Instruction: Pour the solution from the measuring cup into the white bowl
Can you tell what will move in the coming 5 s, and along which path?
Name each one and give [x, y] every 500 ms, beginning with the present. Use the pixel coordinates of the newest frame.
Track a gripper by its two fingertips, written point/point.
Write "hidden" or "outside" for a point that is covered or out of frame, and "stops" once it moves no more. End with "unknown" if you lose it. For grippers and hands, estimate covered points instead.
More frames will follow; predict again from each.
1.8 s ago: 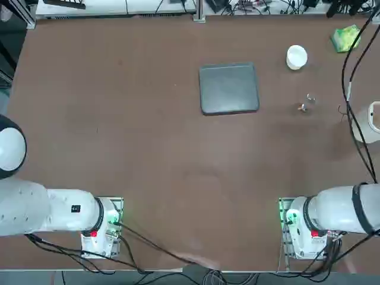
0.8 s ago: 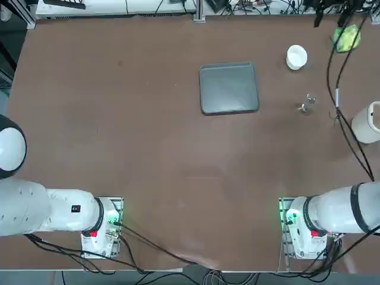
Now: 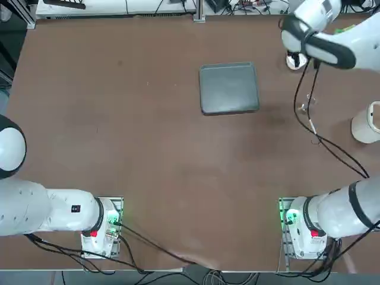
clear measuring cup: [307, 103] [307, 103] [307, 103] [307, 103] [307, 103] [307, 103] [307, 103] [307, 102] [307, 92] [309, 78] hidden
right gripper: [297, 66]/[316, 68] [299, 81]/[305, 93] [303, 88]/[300, 101] [306, 91]/[305, 104] [308, 94]/[307, 107] [310, 95]/[308, 110] [311, 97]/[309, 111] [310, 97]/[310, 108] [310, 87]/[309, 98] [309, 69]/[308, 80] [305, 57]/[304, 67]

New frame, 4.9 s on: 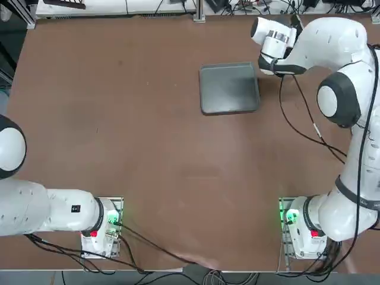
clear measuring cup: hidden hidden hidden hidden hidden [299, 58] [299, 57] [298, 55] [297, 53] [295, 50] [293, 46]
right gripper: [305, 57]/[305, 67] [303, 55]/[303, 65] [301, 53]/[302, 63] [299, 52]/[302, 61] [297, 52]/[302, 60] [295, 52]/[303, 59] [293, 51]/[303, 58] [292, 50]/[304, 58] [293, 49]/[304, 57] [293, 43]/[301, 55] [292, 38]/[298, 52]

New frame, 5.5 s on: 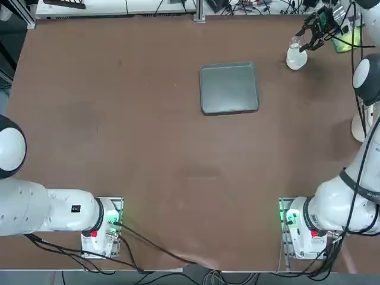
clear measuring cup: [297, 43] [299, 42] [303, 43] [306, 45] [309, 54] [310, 72] [309, 86] [306, 97] [304, 101] stops
right gripper: [296, 36]/[300, 50] [299, 33]/[300, 50] [302, 35]/[306, 50] [305, 38]/[312, 50] [308, 48]/[315, 59] [309, 66]/[314, 77] [309, 81]/[312, 93] [309, 91]/[308, 105] [306, 95]/[304, 108] [305, 95]/[303, 109] [303, 90]/[301, 104]

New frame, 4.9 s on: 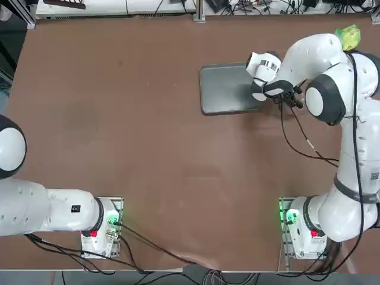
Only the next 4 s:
right gripper: [303, 93]/[301, 107] [300, 80]/[301, 93] [295, 53]/[309, 60] [315, 28]/[335, 30] [332, 16]/[355, 16] [341, 10]/[365, 9] [341, 13]/[366, 12] [338, 21]/[363, 21] [337, 24]/[362, 26]

